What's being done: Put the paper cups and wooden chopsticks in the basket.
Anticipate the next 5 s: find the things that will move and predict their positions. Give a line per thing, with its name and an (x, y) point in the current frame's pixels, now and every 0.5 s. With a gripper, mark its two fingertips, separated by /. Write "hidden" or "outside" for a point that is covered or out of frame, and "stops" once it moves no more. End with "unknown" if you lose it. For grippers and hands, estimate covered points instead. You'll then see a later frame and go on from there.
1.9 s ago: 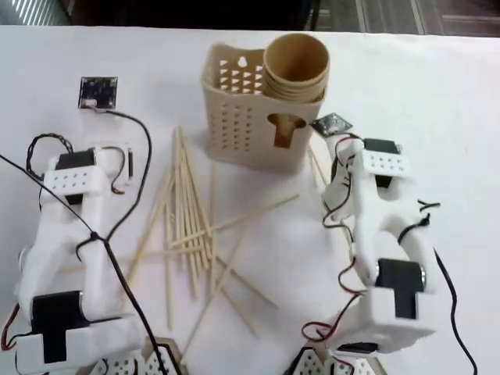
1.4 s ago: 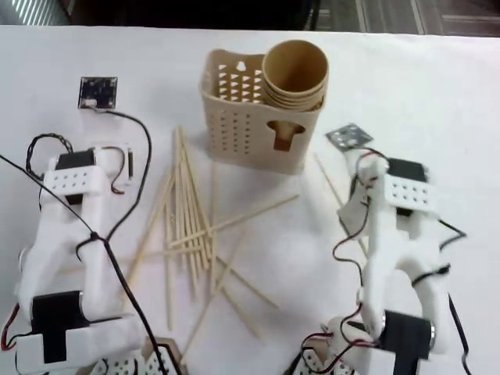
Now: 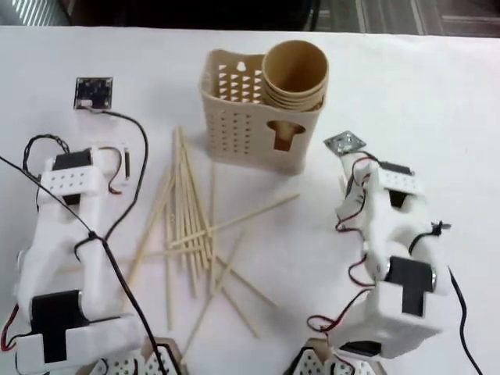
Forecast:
wooden chopstick: (362, 237) (372, 235) (405, 209) (332, 126) (270, 69) (243, 71) (242, 96) (233, 108) stops
wooden chopstick: (189, 229) (189, 229) (189, 229) (189, 229) (189, 229) (189, 229) (189, 229) (189, 229) (189, 229) (186, 229) (170, 228)
wooden chopstick: (182, 205) (182, 205) (182, 205) (182, 205) (182, 205) (182, 205) (182, 205) (182, 205) (182, 205) (180, 206) (169, 206)
wooden chopstick: (190, 214) (190, 214) (190, 214) (190, 214) (190, 214) (190, 214) (190, 214) (190, 214) (190, 214) (186, 214) (173, 215)
left gripper: (98, 162)/(114, 162) (98, 162)/(114, 162) (98, 162)/(114, 162) (99, 163)/(115, 163) (99, 164)/(115, 164) (99, 164)/(115, 164) (99, 164)/(115, 164) (102, 164)/(118, 165) (121, 166)/(141, 169) (146, 170)/(175, 173) (156, 173)/(177, 175)
right gripper: (348, 213)/(356, 209) (359, 206)/(367, 203) (394, 186)/(402, 183) (322, 103)/(333, 101) (260, 39)/(272, 37) (229, 27)/(249, 23) (241, 82)/(269, 73) (276, 164)/(297, 159) (303, 196)/(322, 195) stops

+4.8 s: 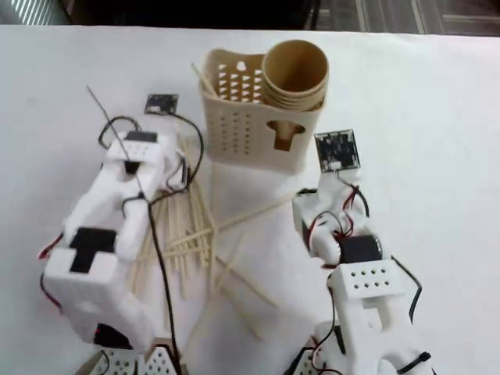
wooden chopstick: (134, 259) (127, 264) hidden (112, 340) stops
wooden chopstick: (166, 256) (153, 256) (159, 257) stops
wooden chopstick: (180, 230) (155, 227) (154, 227) (152, 227) (150, 227) (149, 226) (148, 224) (151, 204) (135, 134) (140, 104) (157, 92)
wooden chopstick: (174, 191) (162, 191) (160, 192) (158, 194) (157, 195) (156, 195) (155, 195) (160, 164) (139, 106) (143, 82) (160, 72)
wooden chopstick: (176, 206) (158, 205) (156, 206) (154, 207) (152, 207) (151, 207) (149, 207) (157, 179) (137, 118) (142, 92) (159, 80)
wooden chopstick: (181, 215) (162, 216) stops
wooden chopstick: (148, 237) (150, 230) (150, 230) (150, 229) (150, 227) (150, 227) (150, 227) (154, 220) stops
left gripper: (154, 173)/(183, 176) (159, 173)/(170, 175) (156, 164)/(171, 166) (155, 172)/(169, 175) (146, 175)/(167, 181) (138, 179)/(165, 187) (151, 180)/(165, 184) (154, 158)/(164, 161) (131, 100)/(142, 103) (145, 53)/(158, 55) (179, 12)/(196, 12)

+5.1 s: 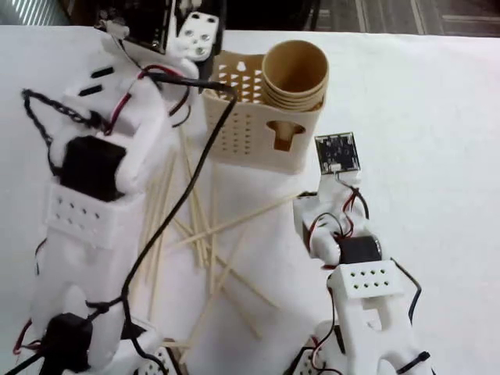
wooden chopstick: (160, 90) hidden (234, 84) (234, 84) hidden (301, 264) (298, 250) (294, 233) (291, 216) (293, 217) (296, 218)
wooden chopstick: (164, 70) hidden (237, 72) (236, 75) (243, 113) (245, 122) stops
wooden chopstick: (162, 78) hidden (236, 78) (235, 81) (226, 85) (229, 95) (233, 105) (237, 114) (241, 123) stops
left gripper: (186, 4)/(203, 4) (233, 9)/(247, 10) (242, 31)/(254, 31) (240, 43)/(252, 43) (224, 43)/(238, 43) (222, 56)/(238, 56) (179, 72)/(203, 73) (125, 87)/(157, 91) (72, 103)/(112, 108) (68, 135)/(103, 135) (64, 167)/(93, 161)
right gripper: (302, 196)/(321, 195) (302, 196)/(321, 195) (302, 196)/(321, 195) (302, 196)/(321, 195) (302, 196)/(321, 195) (302, 196)/(321, 195) (296, 203)/(316, 200) (289, 213)/(309, 206) (281, 222)/(302, 213) (242, 212)/(264, 201) (203, 203)/(227, 190)

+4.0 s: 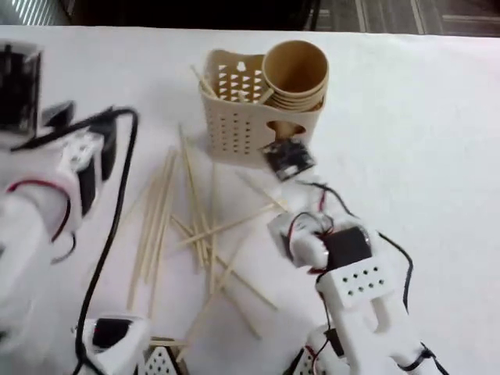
wooden chopstick: (234, 222) (234, 222) (234, 222) (235, 223) (240, 229) (244, 229) (245, 226) (244, 241) (243, 256) (238, 267) (234, 276)
wooden chopstick: (216, 294) (216, 294) (216, 294) (216, 294) (218, 295) (220, 295) (221, 296) (229, 299) (236, 302) stops
wooden chopstick: (197, 187) (197, 187) (197, 187) (197, 188) (201, 189) (201, 183) (197, 164) (184, 126) (178, 88) (204, 53) (224, 35)
wooden chopstick: (195, 204) (195, 204) (195, 204) (196, 204) (200, 203) (203, 197) (198, 178) (183, 136) (175, 95) (201, 59) (222, 40)
wooden chopstick: (192, 203) (192, 203) (192, 203) (194, 204) (201, 208) (205, 206) (204, 189) (195, 155) (196, 143) (239, 212) (263, 255)
left gripper: (72, 103)/(112, 108) (68, 135)/(103, 135) (64, 167)/(93, 161) (61, 193)/(86, 183) stops
right gripper: (281, 222)/(302, 213) (242, 212)/(264, 201) (203, 203)/(227, 190) (174, 195)/(198, 182) (186, 191)/(202, 183) (191, 180)/(202, 175) (186, 156)/(197, 151) (177, 126)/(188, 121) (175, 91)/(186, 87) (204, 36)/(215, 34) (224, 9)/(236, 7)

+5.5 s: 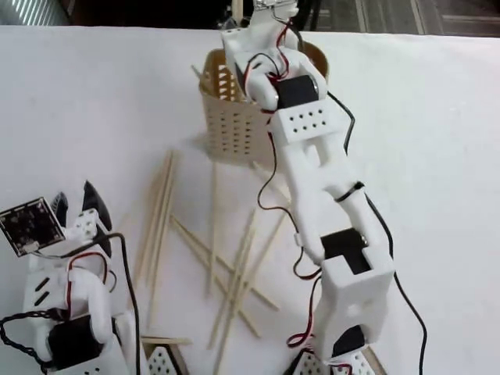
wooden chopstick: (232, 279) (232, 279) (232, 279) (232, 279) (232, 279) (232, 279) (232, 279) (235, 279) (237, 266) (223, 220) (210, 126)
wooden chopstick: (235, 302) (235, 302) (235, 302) (235, 302) (235, 302) (234, 302) (232, 302) (238, 302) (243, 291) (227, 240) (211, 135)
wooden chopstick: (236, 43) (239, 59) (236, 85) (233, 106) stops
wooden chopstick: (237, 47) (241, 63) (244, 95) (245, 120) (245, 120) (245, 120) (245, 120) (245, 120) (245, 120) (245, 120) hidden
right gripper: (230, 21)/(243, 20) (230, 40)/(242, 38) (243, 66)/(261, 63) (254, 104)/(278, 98) (261, 184)/(284, 178) (247, 230)/(270, 223) (235, 243)/(258, 238) (234, 244)/(250, 241) (230, 232)/(240, 230) (212, 184)/(223, 182) (202, 97)/(218, 94)

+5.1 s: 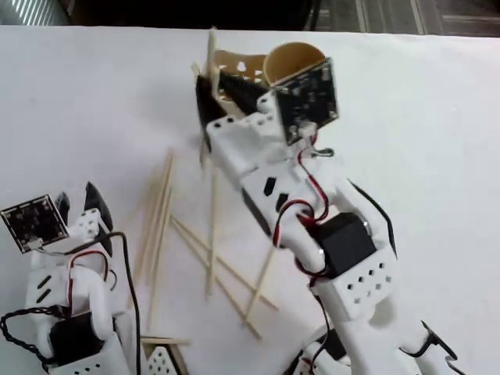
wooden chopstick: (233, 109) (233, 109) (233, 109) (230, 103) (226, 97) stops
wooden chopstick: (209, 102) (242, 92) (252, 92) (235, 100) (230, 97) stops
wooden chopstick: (209, 108) (244, 101) (283, 150) (310, 242) (311, 264) stops
wooden chopstick: (233, 106) (233, 106) (233, 106) (231, 102) (228, 97) stops
left gripper: (64, 191)/(89, 181) (64, 191)/(89, 181) (64, 191)/(89, 181) (64, 191)/(89, 182) (73, 191)/(98, 183) (94, 191)/(120, 187) (127, 166)/(157, 173) (145, 168)/(180, 184) (150, 168)/(174, 181) (154, 164)/(167, 175) (146, 135)/(156, 141)
right gripper: (202, 76)/(219, 73) (233, 31)/(246, 31) (250, 15)/(269, 13) (254, 65)/(284, 61) (272, 137)/(298, 135) (287, 192)/(311, 188) (291, 187)/(314, 186) stops

